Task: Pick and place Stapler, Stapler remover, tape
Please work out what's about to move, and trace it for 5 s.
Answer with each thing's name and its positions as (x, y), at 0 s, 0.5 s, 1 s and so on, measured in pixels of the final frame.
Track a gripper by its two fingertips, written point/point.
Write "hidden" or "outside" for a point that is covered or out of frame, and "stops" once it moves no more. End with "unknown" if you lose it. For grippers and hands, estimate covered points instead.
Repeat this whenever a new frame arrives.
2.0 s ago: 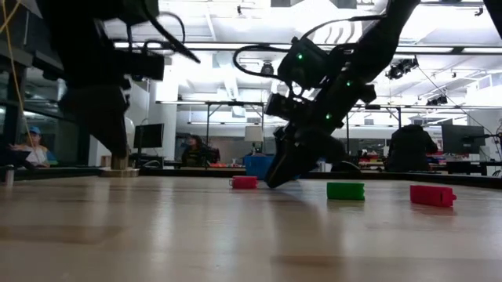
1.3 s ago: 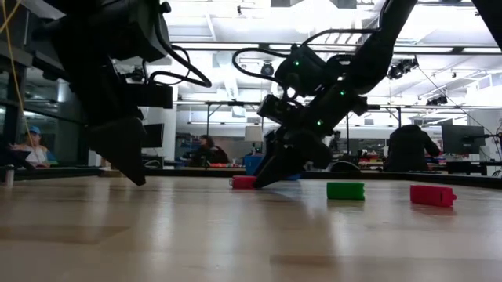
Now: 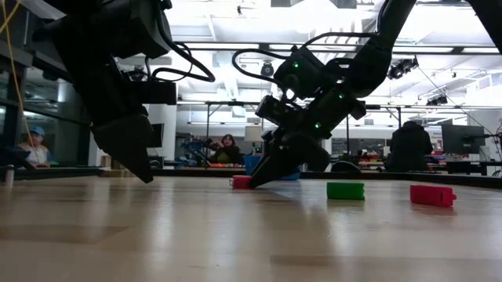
pink mini stapler: (244, 183) (239, 179) (234, 175) (227, 146) (222, 138) (221, 135) (220, 135) (220, 135) (220, 134) (218, 129) (217, 130)
robot's left gripper: (147, 172)/(150, 180) (149, 172)/(152, 180) (176, 162)/(178, 169) (195, 153)/(193, 162) (212, 140)/(210, 149) (225, 129)/(223, 137) (224, 130)/(221, 138) (223, 133)/(222, 136) (223, 132)/(222, 136) (223, 131)/(221, 138) (219, 132)/(217, 140)
robot's right gripper: (252, 186)/(251, 184) (251, 186)/(250, 184) (246, 183)/(245, 180) (235, 150)/(235, 147) (233, 144)/(233, 142) (227, 136)/(227, 134) (227, 136)/(227, 134) (228, 137)/(228, 135) (226, 135)/(226, 133) (225, 133)/(225, 132) (224, 131)/(224, 129)

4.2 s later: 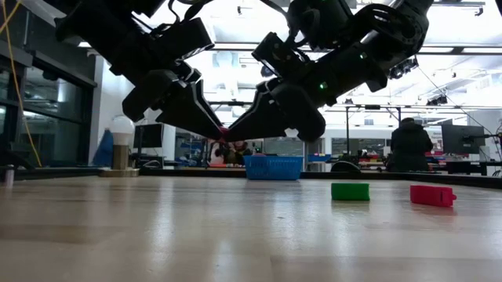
pink mini stapler: (220, 134) (217, 127) (217, 132) (218, 134) (219, 135) (218, 136) (217, 138) (196, 147) (171, 156) (164, 157) (163, 157)
robot's left gripper: (223, 132)/(222, 137) (221, 132)/(219, 139) (222, 130)/(220, 137) (218, 133)/(216, 140) (218, 134)/(217, 139) (218, 135)/(217, 139) (217, 135)/(216, 139) (192, 147)/(191, 152) (166, 153)/(166, 158) (158, 155)/(159, 160) (157, 155)/(158, 160)
robot's right gripper: (225, 134)/(225, 132) (224, 131)/(224, 129) (225, 134)/(226, 133) (226, 136)/(226, 135) (226, 136)/(226, 135) (227, 138)/(227, 136) (234, 149)/(235, 145) (258, 174)/(259, 167) (261, 174)/(262, 169) (267, 167)/(268, 162) (292, 98)/(297, 94)

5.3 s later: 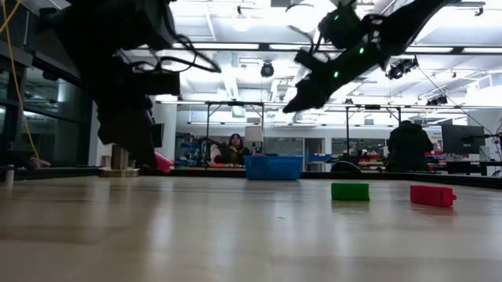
pink mini stapler: (161, 161) (136, 142) (29, 107) hidden hidden hidden hidden hidden hidden hidden hidden
robot's left gripper: (154, 160)/(155, 164) (130, 141)/(128, 143) (24, 106)/(15, 104) outside outside outside outside outside (115, 110)/(112, 124) (118, 152)/(117, 166) (124, 172)/(123, 186)
robot's right gripper: (283, 112)/(287, 109) (269, 133)/(273, 129) (274, 134)/(277, 132) (277, 139)/(278, 137) (275, 134)/(275, 133) (288, 147)/(285, 145) (297, 157)/(293, 154) (321, 176)/(315, 171) (373, 190)/(360, 187) (374, 184)/(358, 181) (384, 201)/(367, 196)

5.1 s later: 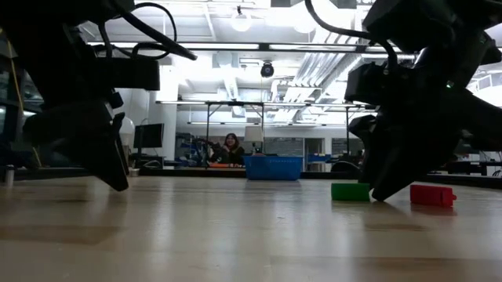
green mini stapler: (351, 192) (351, 192) (351, 192) (350, 192) (340, 184) (316, 164) (295, 146) (286, 136) (278, 125) (271, 117) (271, 117)
robot's left gripper: (126, 174)/(125, 187) (127, 176)/(125, 188) (126, 176)/(125, 188) (124, 177)/(123, 190) (124, 178)/(123, 190) (163, 164)/(166, 174) (240, 136)/(247, 140) (263, 124)/(270, 123) (265, 122)/(272, 122) (269, 118)/(274, 117) (269, 119)/(274, 118)
robot's right gripper: (385, 201)/(368, 195) (381, 196)/(367, 192) (371, 196)/(358, 192) (378, 211)/(365, 206) (375, 211)/(370, 209) (355, 189)/(352, 188) (299, 146)/(297, 145) (284, 134)/(282, 134) (277, 124)/(275, 123) stops

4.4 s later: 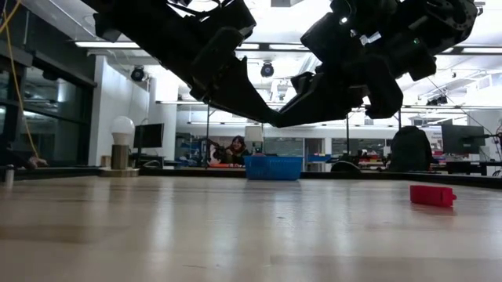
green mini stapler: (271, 117) (271, 117) (267, 121) (255, 131) (216, 133) (135, 124) hidden hidden hidden hidden hidden
robot's left gripper: (267, 120)/(272, 120) (269, 119)/(274, 118) (270, 119)/(272, 119) (260, 130)/(262, 130) (234, 137)/(235, 139) (151, 128)/(150, 130) outside outside stops
robot's right gripper: (277, 122)/(275, 121) (277, 122)/(275, 121) (277, 122)/(275, 122) (291, 146)/(285, 144) (316, 173)/(308, 169) (331, 186)/(323, 181) (330, 185)/(323, 181) (326, 181)/(318, 178) stops

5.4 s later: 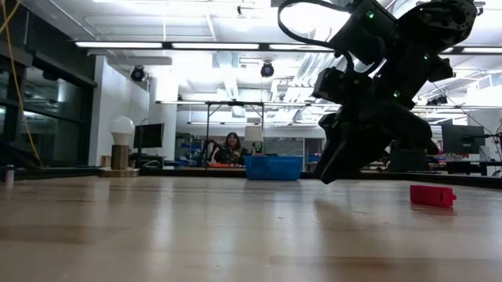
red mini stapler: (432, 196) (432, 196) (432, 196) (432, 196) (432, 196) (432, 196) (432, 196) (432, 196) (435, 197) (440, 197) (443, 197)
robot's left gripper: outside (7, 75)/(9, 77) (121, 93)/(126, 99) (128, 134)/(134, 137) (163, 142)/(168, 140) (185, 126)/(190, 118) (189, 121)/(192, 110) (189, 121)/(192, 110) (188, 122)/(190, 111) stops
robot's right gripper: (325, 180)/(317, 176) (322, 169)/(317, 166) (331, 176)/(325, 172) (330, 173)/(325, 168) (371, 152)/(358, 148) (470, 157)/(434, 154) (459, 166)/(428, 155) (435, 188)/(407, 176) (440, 203)/(412, 191) (443, 206)/(419, 197) (441, 208)/(423, 202)

